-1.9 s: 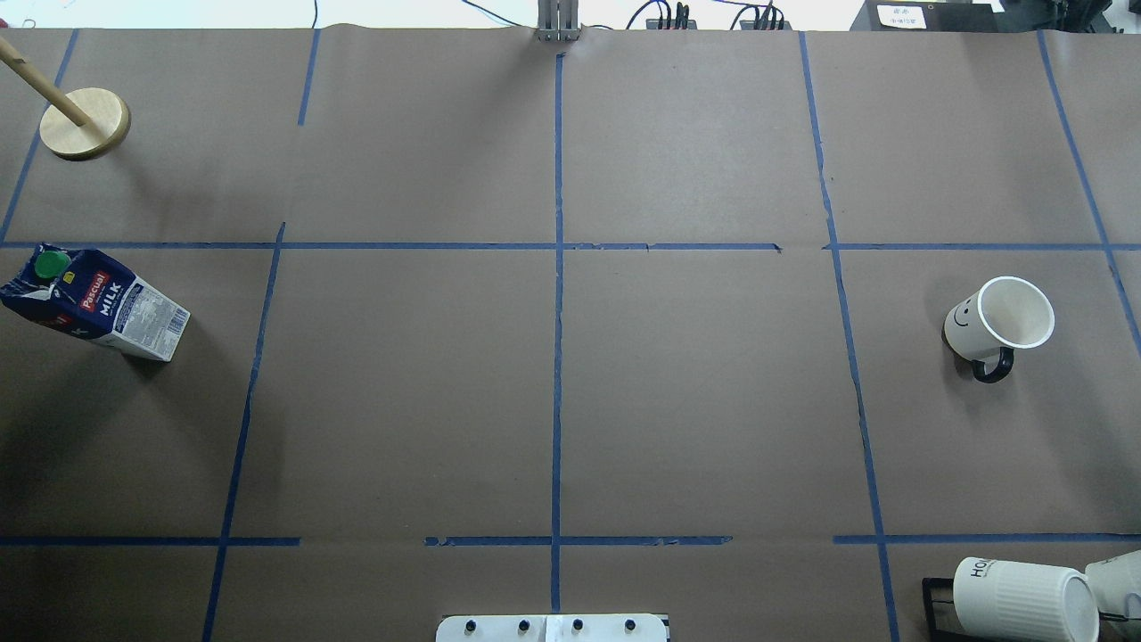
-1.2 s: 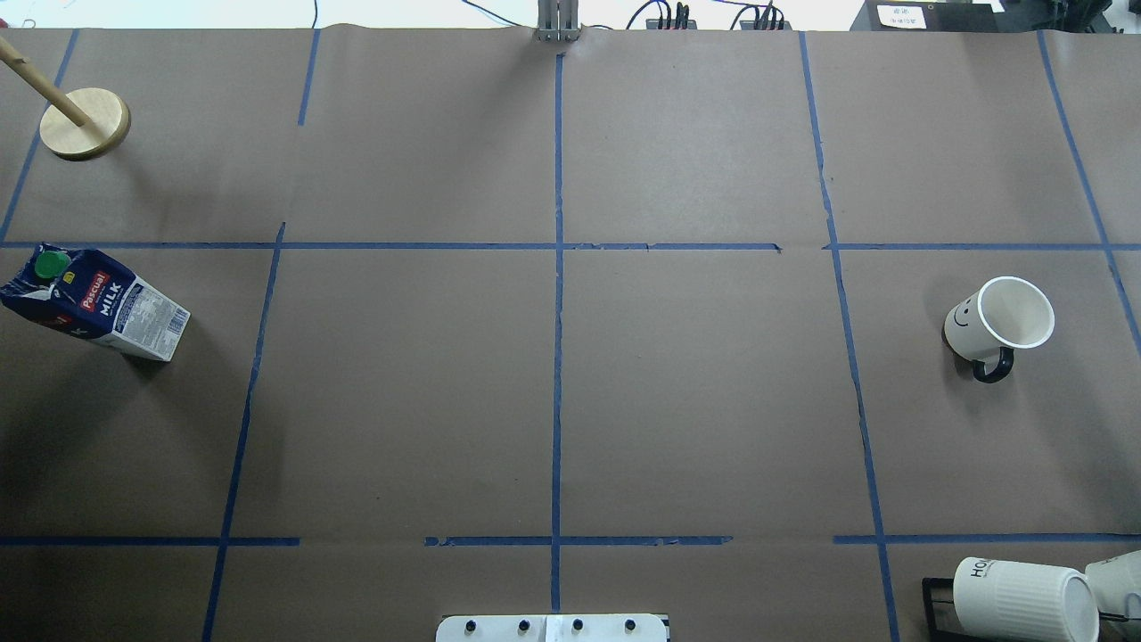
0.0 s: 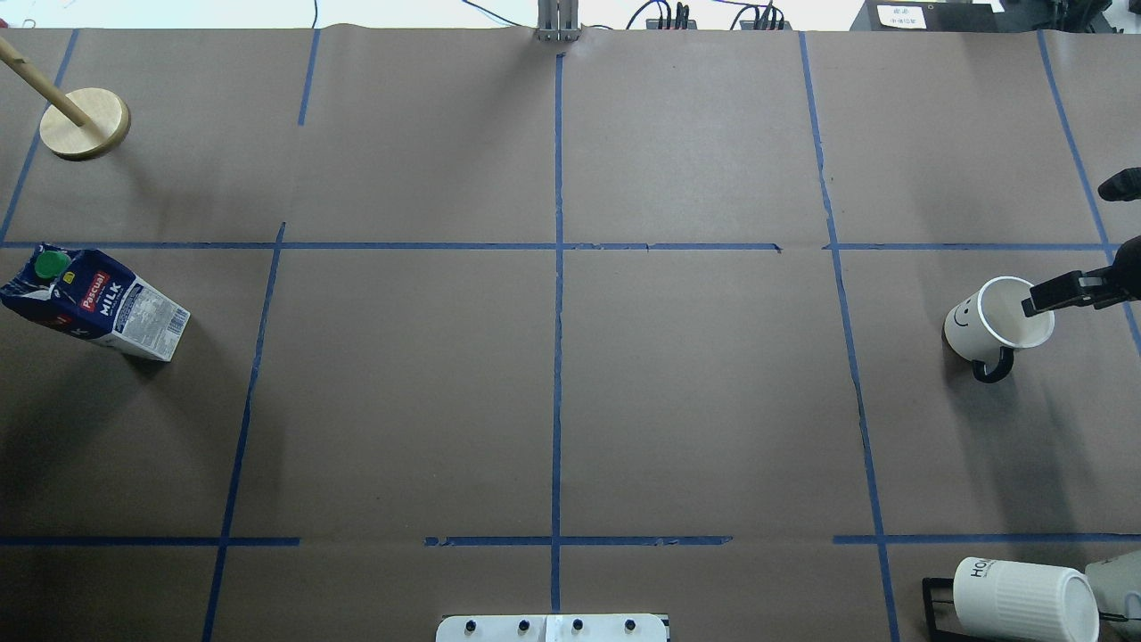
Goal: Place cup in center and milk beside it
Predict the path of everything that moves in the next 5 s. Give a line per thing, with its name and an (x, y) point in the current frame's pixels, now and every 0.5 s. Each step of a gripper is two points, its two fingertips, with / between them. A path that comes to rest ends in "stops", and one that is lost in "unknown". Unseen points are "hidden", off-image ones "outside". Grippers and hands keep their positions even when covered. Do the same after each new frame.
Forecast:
white mug with black handle: (998, 323) (998, 323) (997, 322) (978, 317) (867, 275) (697, 268) (596, 281) (588, 286) stops
robot's right gripper: (1023, 312)/(1086, 304) (1004, 325)/(1065, 316) (1004, 329)/(1038, 323) (1002, 316)/(1005, 316) (896, 271)/(899, 271) (733, 275)/(736, 276) (623, 288)/(626, 288) (619, 301)/(622, 301) (610, 295)/(631, 298) (639, 227)/(708, 235) (824, 169)/(898, 161)

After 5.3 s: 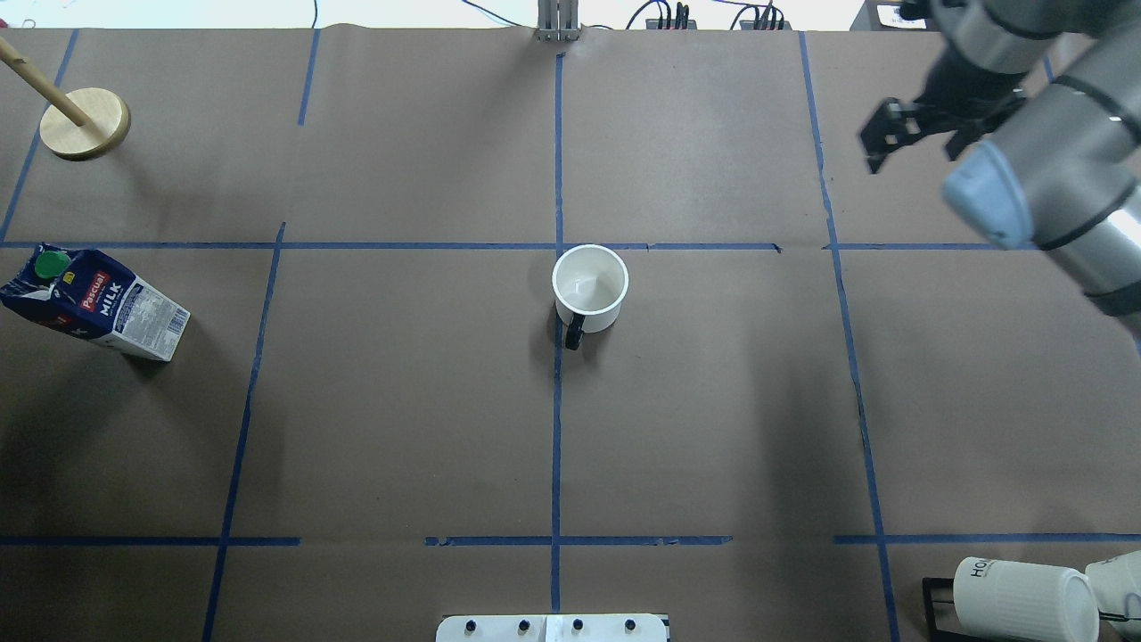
blue and white milk carton: (98, 303) (98, 303) (98, 303) (98, 303) (98, 303) (98, 303) (98, 303) (101, 303) (175, 285) (267, 263) (376, 258)
robot's left gripper: outside outside outside outside outside/(57, 258) (8, 267)/(82, 279) (28, 280)/(98, 292) (59, 275)/(110, 285) (94, 257)/(124, 263) (198, 216)/(232, 219) (407, 224)/(441, 224)
robot's right gripper: (940, 174)/(1010, 157) outside outside stops

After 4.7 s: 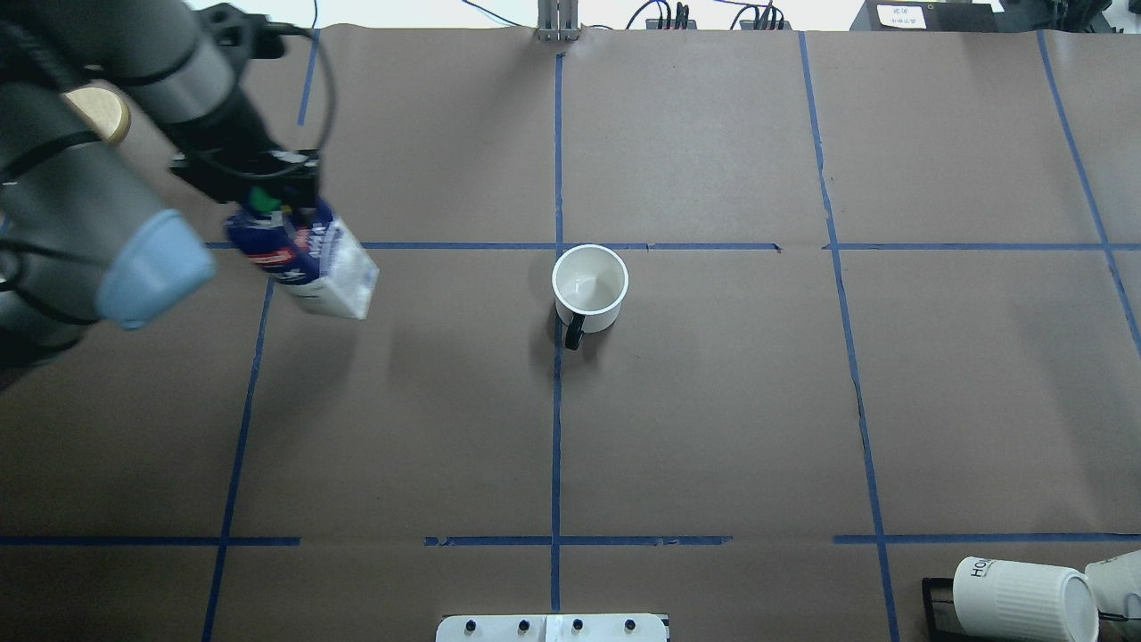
blue and white milk carton: (305, 253) (426, 261) (508, 268) stops
robot's left gripper: (291, 220)/(325, 222) (455, 229)/(488, 229) (490, 238)/(522, 238) (488, 248)/(532, 249) (466, 227)/(542, 231) (317, 188)/(397, 204) (16, 175)/(86, 204) outside outside outside outside

